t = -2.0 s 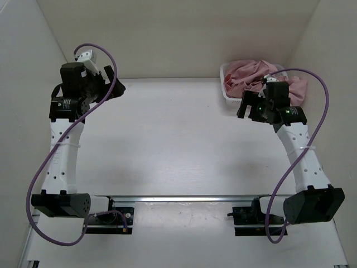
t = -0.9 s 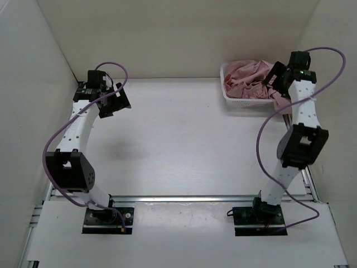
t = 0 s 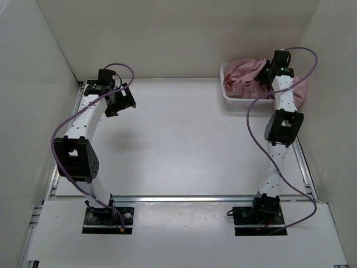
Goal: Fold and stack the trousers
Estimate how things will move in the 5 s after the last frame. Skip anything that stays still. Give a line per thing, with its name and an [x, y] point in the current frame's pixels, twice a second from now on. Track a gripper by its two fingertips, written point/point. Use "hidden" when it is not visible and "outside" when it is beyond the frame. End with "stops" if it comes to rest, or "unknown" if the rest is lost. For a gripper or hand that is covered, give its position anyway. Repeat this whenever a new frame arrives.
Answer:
pink trousers: [261, 81] [240, 46] [210, 94] [191, 130] [191, 130] [195, 114] [165, 72] [182, 133] [184, 136] [185, 136] [186, 123]
robot's left gripper: [119, 114]/[135, 107] [116, 102]/[133, 94] [97, 107]/[115, 96] [146, 153]/[163, 148] [154, 166]/[167, 161] [158, 141]/[158, 141] [98, 71]/[99, 71] [111, 126]/[122, 117] [107, 159]/[120, 146] [104, 161]/[115, 147] [105, 135]/[105, 135]
robot's right gripper: [256, 79]/[256, 79] [258, 13]/[259, 13] [216, 102]/[233, 105] [213, 139]/[230, 142] [200, 148]/[211, 149] [197, 132]/[197, 132] [211, 59]/[211, 59] [240, 138]/[258, 146] [245, 155]/[256, 165] [245, 154]/[255, 165] [257, 139]/[257, 139]

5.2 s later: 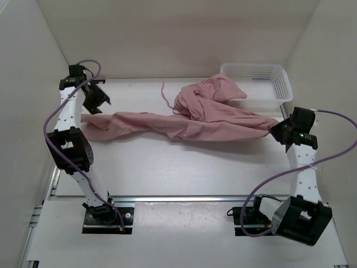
pink trousers: [186, 116] [192, 121] [192, 120] [192, 117] [192, 125] [191, 140] [191, 139] [190, 136] [188, 136] [184, 131] [187, 132]
robot's left gripper: [101, 112]/[109, 104] [95, 144]/[108, 133] [106, 136]/[106, 136] [87, 101]/[87, 101] [75, 143]/[86, 130] [86, 150]/[93, 142] [97, 152]/[97, 152] [80, 122]/[83, 118] [86, 144]/[95, 133] [88, 147]/[98, 136] [83, 157]/[92, 145]
robot's right gripper: [271, 130]/[271, 130] [271, 144]/[271, 144] [268, 145]/[268, 145] [277, 121]/[277, 121] [276, 147]/[285, 163] [264, 157]/[270, 166] [254, 158]/[264, 174] [247, 169]/[256, 185] [243, 169]/[249, 179] [249, 159]/[249, 159] [265, 153]/[265, 153]

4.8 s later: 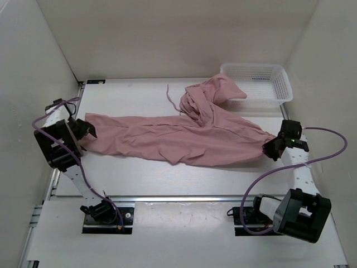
pink trousers: [187, 132] [187, 133] [189, 131] [193, 119] [190, 135] [189, 140] [189, 143] [182, 157] [181, 159] stops
robot's left gripper: [86, 150]/[95, 138] [85, 156]/[90, 148] [87, 129]/[87, 129] [75, 105]/[75, 105] [76, 132]/[85, 121] [129, 127]/[129, 127] [129, 141]/[129, 141] [117, 154]/[119, 153] [142, 109]/[149, 106] [148, 120]/[155, 118] [143, 106]/[150, 104]
robot's right gripper: [265, 151]/[265, 151] [264, 153]/[264, 153] [267, 146]/[267, 146] [276, 133]/[276, 133] [271, 145]/[283, 163] [212, 134]/[212, 134] [201, 162]/[201, 162] [208, 182]/[208, 182] [210, 118]/[210, 118] [196, 116]/[196, 116] [188, 144]/[188, 144]

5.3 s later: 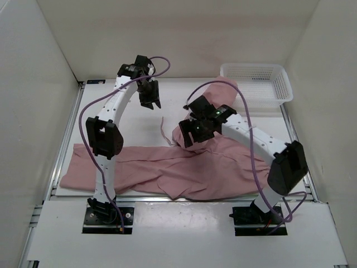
pink trousers: [180, 160] [180, 160] [178, 159] [173, 157] [172, 157] [172, 157] [172, 157] [170, 153] [167, 148] stops
robot's left gripper: [153, 108]/[160, 107] [177, 114]/[192, 111] [177, 115]/[177, 115] [141, 123]/[149, 120] [123, 111]/[135, 103] [143, 116]/[143, 116] [133, 106]/[133, 106] [124, 86]/[124, 86] [108, 134]/[120, 124] [94, 105]/[102, 98] [104, 125]/[107, 123]
robot's right gripper: [186, 146]/[200, 141] [229, 127]/[246, 131] [234, 132]/[250, 137] [235, 138]/[250, 143] [235, 139]/[251, 144] [250, 139]/[262, 150] [251, 131]/[257, 141] [263, 120]/[263, 120] [262, 135]/[265, 139] [269, 123]/[276, 133] [267, 125]/[274, 135]

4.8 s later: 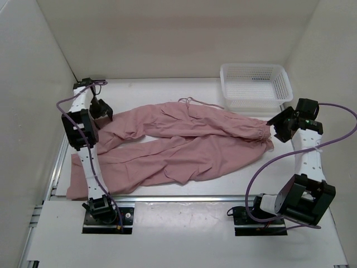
robot's left gripper: [100, 128]/[111, 120] [102, 115]/[102, 115] [77, 101]/[90, 90] [88, 127]/[99, 119] [96, 129]/[104, 123] [96, 120]/[96, 120] [87, 134]/[101, 123] [111, 124]/[126, 116] [119, 123]/[135, 116] [108, 124]/[123, 116] [117, 122]/[133, 115]
robot's right gripper: [268, 124]/[275, 134] [266, 125]/[273, 135] [266, 125]/[273, 135] [263, 126]/[273, 139] [257, 127]/[267, 140] [255, 126]/[262, 135] [255, 119]/[267, 133] [252, 148]/[262, 161] [254, 157]/[254, 157] [253, 167]/[258, 176] [266, 125]/[267, 126]

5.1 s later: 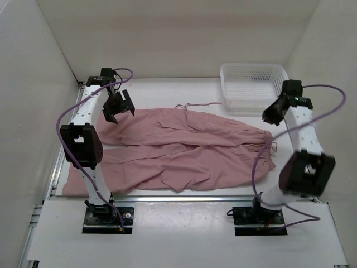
pink trousers: [169, 152] [170, 154] [170, 155] [171, 154] [172, 152] [172, 152] [170, 150] [168, 148] [166, 147] [166, 145] [166, 144]
robot's left gripper: [118, 122]/[133, 115] [117, 123]/[133, 116] [118, 124]/[133, 118] [117, 126]/[133, 119] [117, 125]/[133, 118] [111, 129]/[113, 127] [100, 117]/[103, 115] [91, 141]/[95, 137] [102, 153]/[107, 149] [99, 137]/[108, 130] [97, 146]/[98, 145]
robot's right gripper: [264, 120]/[264, 120] [252, 146]/[254, 147] [249, 138]/[260, 147] [266, 129]/[266, 129] [263, 120]/[275, 129] [260, 131]/[271, 141] [259, 135]/[271, 145] [257, 134]/[269, 145] [253, 136]/[266, 147] stops

